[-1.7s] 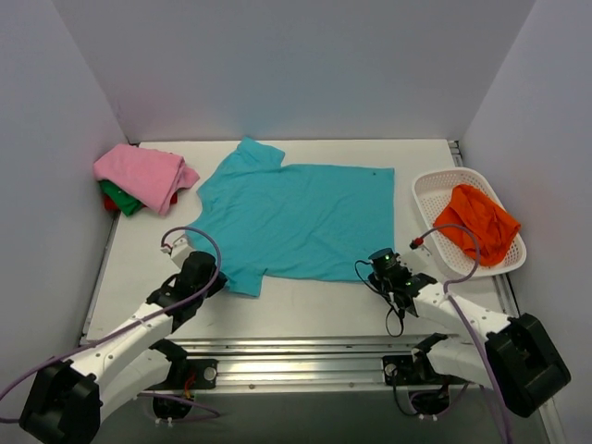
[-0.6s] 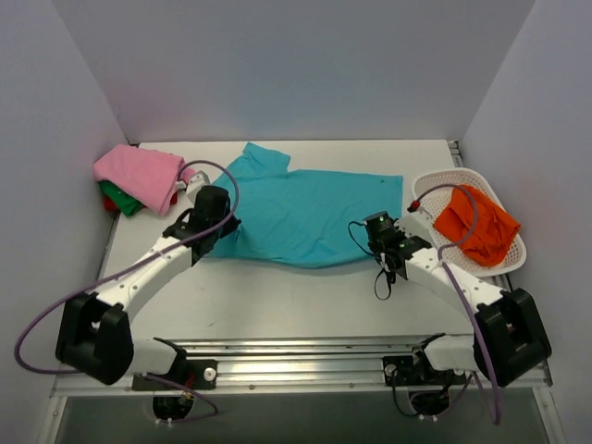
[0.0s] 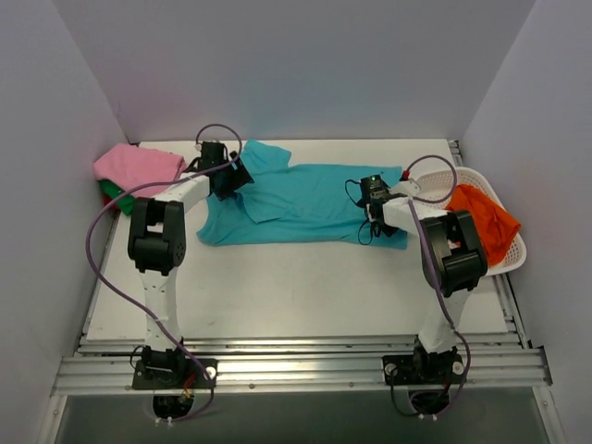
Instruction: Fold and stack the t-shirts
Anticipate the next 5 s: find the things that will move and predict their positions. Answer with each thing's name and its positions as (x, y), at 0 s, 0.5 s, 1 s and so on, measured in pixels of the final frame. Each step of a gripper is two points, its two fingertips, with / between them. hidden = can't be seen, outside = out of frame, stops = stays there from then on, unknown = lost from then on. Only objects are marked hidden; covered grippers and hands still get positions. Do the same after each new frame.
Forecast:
robot's left gripper: (235, 193)/(253, 181) (216, 169)/(233, 153) (215, 188)/(232, 173) (225, 218)/(241, 205) (219, 217)/(234, 204) stops
robot's right gripper: (369, 206)/(386, 224) (379, 166)/(397, 186) (361, 200)/(377, 214) (273, 202)/(289, 209) (249, 205)/(265, 211) (235, 219)/(252, 224) (242, 216)/(258, 222) (251, 213)/(266, 220) (248, 208)/(263, 214) (249, 209)/(260, 214) (253, 212)/(253, 213)

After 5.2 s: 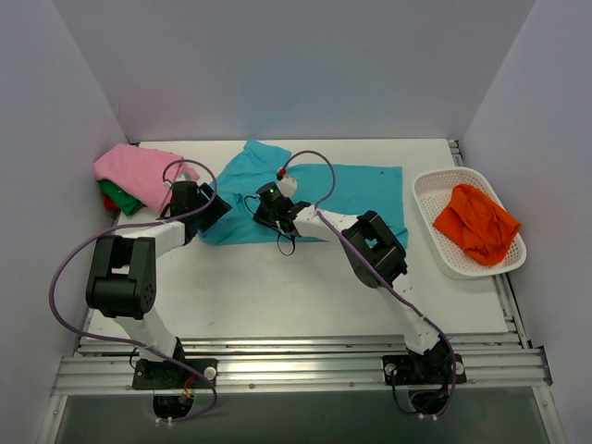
robot's right gripper: (253, 215)/(253, 215) (253, 214)/(253, 214) (271, 192)/(271, 192) (267, 182)/(285, 192) (249, 190)/(268, 199) (248, 194)/(266, 201) (245, 198)/(265, 198) (259, 211)/(279, 203) (242, 220)/(261, 208) (241, 217)/(260, 204) (241, 214)/(260, 202)

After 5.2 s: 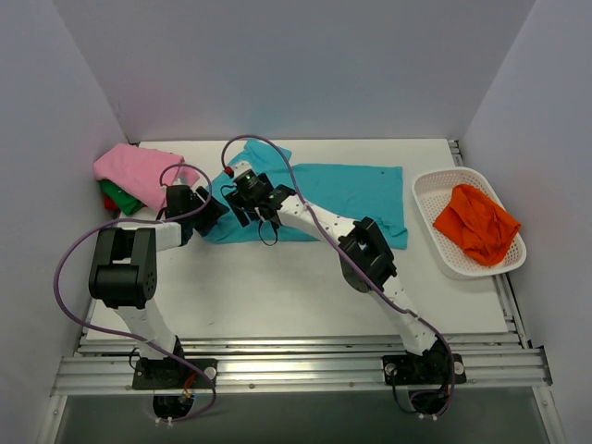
robot's left gripper: (216, 221)/(229, 208) (217, 221)/(229, 208) (217, 221)/(229, 208) (217, 221)/(229, 208) (217, 221)/(229, 208) (217, 221)/(229, 208) (218, 218)/(230, 206) (220, 218)/(231, 206) (239, 212)/(239, 212) (226, 212)/(226, 212) (200, 232)/(209, 224)
robot's right gripper: (242, 213)/(260, 201) (245, 215)/(264, 204) (249, 219)/(265, 210) (256, 215)/(260, 213) (259, 213)/(259, 213) (274, 196)/(274, 196) (272, 188)/(297, 182) (290, 191)/(317, 188) (332, 210)/(361, 219) (355, 221)/(382, 238) (373, 232)/(397, 253)

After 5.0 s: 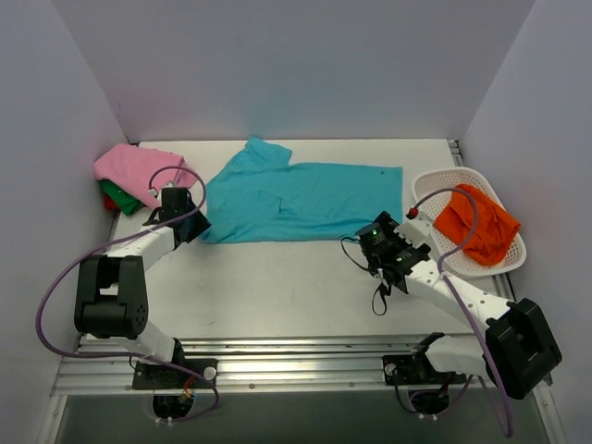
robot's left gripper: (200, 232)/(209, 224) (191, 234)/(205, 223) (194, 230)/(207, 219) (196, 229)/(208, 218) (196, 229)/(208, 219) (196, 229)/(208, 219) (196, 225)/(207, 215) (215, 138)/(231, 128) (242, 146)/(256, 137) (254, 148)/(269, 141) (254, 149)/(254, 149)
robot's right gripper: (373, 232)/(397, 253) (373, 230)/(395, 250) (378, 219)/(393, 233) (378, 220)/(391, 232) (376, 218)/(386, 227) (380, 210)/(390, 219) (391, 181)/(404, 195) (373, 160)/(394, 178) (358, 173)/(382, 187) (358, 171)/(381, 185) (351, 168)/(375, 180)

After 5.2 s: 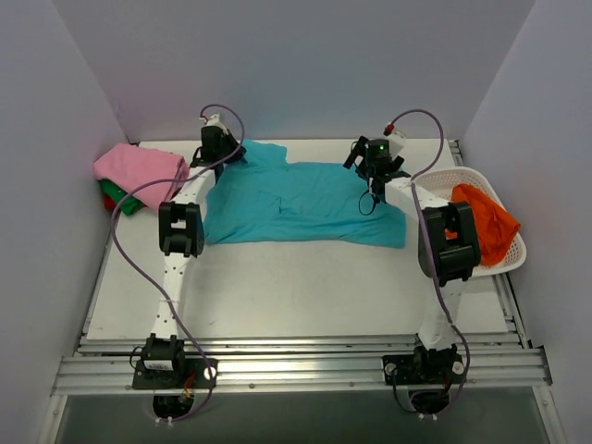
teal t-shirt: (297, 198) (290, 195) (290, 195) (290, 195) (290, 195) (289, 196) (289, 196) (290, 196) (290, 205) (290, 212) (290, 212)
robot's left gripper: (245, 148)/(245, 148) (226, 148)/(226, 148) (226, 152)/(227, 152) (227, 152)/(227, 152) (227, 152)/(227, 152) (229, 151)/(229, 151) (225, 132)/(226, 132) (225, 154)/(225, 154) (216, 171)/(217, 171) (183, 181)/(214, 179) (199, 191)/(225, 177)
robot's right gripper: (350, 159)/(373, 171) (362, 155)/(383, 167) (370, 146)/(390, 159) (366, 144)/(382, 156) (371, 151)/(373, 152) (372, 153)/(372, 153) (377, 147)/(377, 147) (383, 159)/(383, 159) (393, 193)/(394, 194) (390, 192)/(410, 211) (372, 166)/(393, 182)

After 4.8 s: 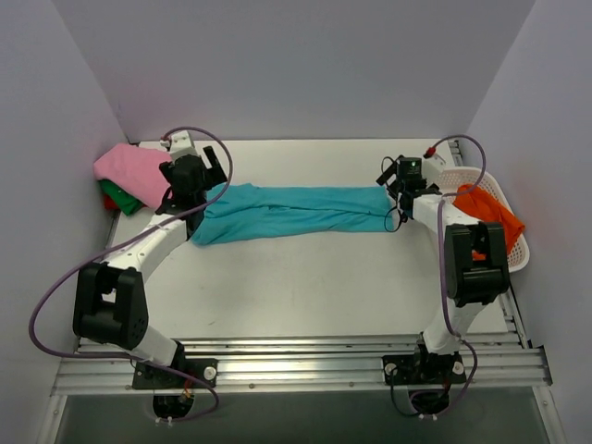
teal t-shirt: (290, 212) (290, 212) (291, 210) (293, 205) (295, 190) (298, 187) (298, 187) (295, 188) (288, 202) (273, 228) (261, 242)
robot's left gripper: (188, 176)/(216, 165) (218, 233)/(238, 214) (232, 241)/(245, 221) (247, 217)/(247, 217) (242, 181)/(242, 181) (246, 176)/(246, 176) (245, 176)/(245, 176) (250, 166)/(250, 166) (257, 165)/(260, 162) (240, 175)/(260, 166) (200, 190)/(226, 181)
robot's right gripper: (384, 179)/(404, 196) (358, 169)/(380, 184) (362, 183)/(384, 197) (377, 186)/(399, 202) (375, 190)/(396, 206) (378, 200)/(386, 205) (378, 203)/(378, 203) (371, 215)/(371, 215) (321, 244)/(321, 244) (285, 297)/(285, 297) (268, 325)/(301, 322)

